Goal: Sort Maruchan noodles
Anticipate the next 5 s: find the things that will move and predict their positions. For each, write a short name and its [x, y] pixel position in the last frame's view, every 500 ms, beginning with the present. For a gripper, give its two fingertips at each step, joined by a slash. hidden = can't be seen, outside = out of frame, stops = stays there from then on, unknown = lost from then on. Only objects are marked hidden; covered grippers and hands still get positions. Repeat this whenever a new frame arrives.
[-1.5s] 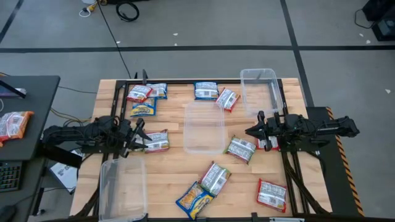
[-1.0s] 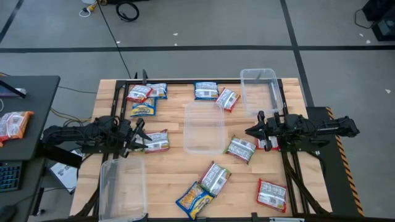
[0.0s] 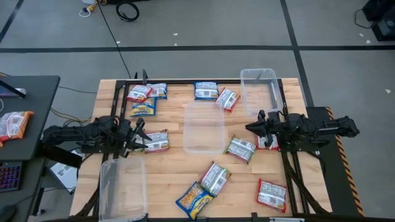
green Maruchan noodle packet: [241, 149] [241, 149] [241, 149] [241, 149] [241, 149] [242, 149] [241, 152] [224, 137] [204, 138] [197, 139] [195, 144]
robot's right gripper: [245, 128]/[245, 127] [245, 144]/[244, 142] [243, 166]/[243, 166] [242, 167]/[242, 163] [241, 160]/[241, 152] [243, 156]/[243, 154] [244, 158]/[244, 157] [229, 141]/[229, 141] [209, 138]/[208, 138] [201, 140]/[201, 139] [198, 144]/[198, 144]

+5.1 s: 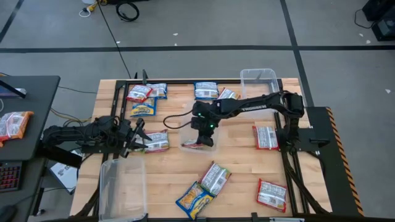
green Maruchan noodle packet: [194, 145] [194, 148] [198, 149] stops
robot's left gripper: [152, 141]/[149, 147] [152, 141]/[149, 147] [152, 141]/[149, 147] [152, 141]/[149, 147] [152, 141]/[149, 147] [152, 140]/[149, 147] [148, 129]/[145, 136] [162, 129]/[160, 135] [168, 139]/[168, 146] [160, 141]/[163, 148] [160, 137]/[164, 147]
robot's right gripper: [197, 145]/[197, 145] [196, 149]/[196, 149] [202, 152]/[202, 151] [202, 146]/[201, 142] [206, 145]/[205, 140] [211, 159]/[208, 153] [211, 163]/[208, 156] [215, 167]/[213, 160] [217, 166]/[215, 159] [216, 163]/[215, 157] [215, 162]/[214, 156]

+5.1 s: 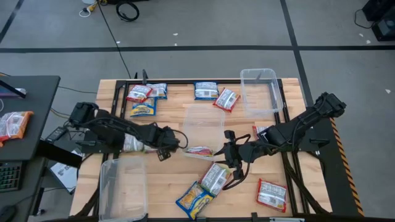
green Maruchan noodle packet: [156, 141] [154, 140] [153, 142] [160, 137] [173, 141] [179, 149] [187, 153] [195, 153] [194, 140] [195, 129] [197, 133]
robot's left gripper: [159, 138]/[164, 148] [155, 137]/[158, 147] [154, 143]/[154, 144] [158, 139]/[158, 139] [169, 139]/[169, 140] [173, 153]/[173, 153] [181, 156]/[181, 157] [188, 153]/[187, 153] [185, 136]/[184, 141] [145, 118]/[148, 128] [138, 119]/[141, 128]
robot's right gripper: [216, 162]/[214, 156] [216, 162]/[214, 155] [215, 161]/[214, 155] [219, 169]/[217, 163] [207, 159]/[204, 152] [196, 156]/[193, 142] [194, 161]/[187, 146] [194, 163]/[188, 152] [190, 145]/[189, 138] [197, 126]/[197, 120] [201, 133]/[202, 127]

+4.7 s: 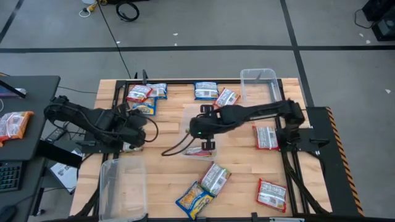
green Maruchan noodle packet: [197, 131] [197, 134] [198, 138] stops
green Maruchan noodle packet: [133, 140] [133, 140] [133, 140] [133, 140] [133, 140] [133, 140] [133, 140] [134, 139] [135, 137] [144, 128] [166, 130]
robot's left gripper: [138, 118]/[142, 127] [137, 119]/[141, 128] [135, 118]/[139, 127] [135, 118]/[139, 127] [137, 123]/[141, 133] [130, 126]/[139, 132] [131, 132]/[139, 139] [135, 136]/[142, 142] [138, 137]/[139, 139] [147, 131]/[147, 131] [163, 125]/[163, 125]
robot's right gripper: [200, 132]/[200, 126] [200, 134]/[200, 129] [201, 147]/[201, 138] [201, 148]/[201, 138] [205, 142]/[205, 131] [216, 149]/[217, 138] [224, 152]/[225, 141] [227, 155]/[227, 145] [227, 157]/[226, 146] [216, 165]/[214, 153] [206, 156]/[203, 141]

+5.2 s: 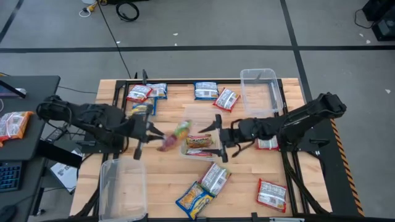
green Maruchan noodle packet: [175, 136] [193, 147] [201, 143] [199, 137] [197, 123] [199, 126] [203, 131] [205, 138] stops
robot's left gripper: [171, 137]/[171, 137] [186, 148]/[186, 148] [194, 145]/[194, 146] [191, 144]/[189, 148] [159, 120]/[160, 132] [157, 124]/[159, 133] [162, 125]/[164, 134] [164, 125]/[166, 134] [161, 114]/[166, 122] [169, 119]/[172, 127] [168, 136]/[169, 145]
robot's right gripper: [200, 152]/[198, 134] [201, 162]/[195, 143] [199, 152]/[195, 136] [196, 147]/[194, 139] [201, 124]/[202, 116] [206, 130]/[206, 124] [211, 136]/[210, 129] [203, 145]/[201, 136] [209, 134]/[209, 125] [222, 159]/[222, 148] [243, 178]/[243, 168]

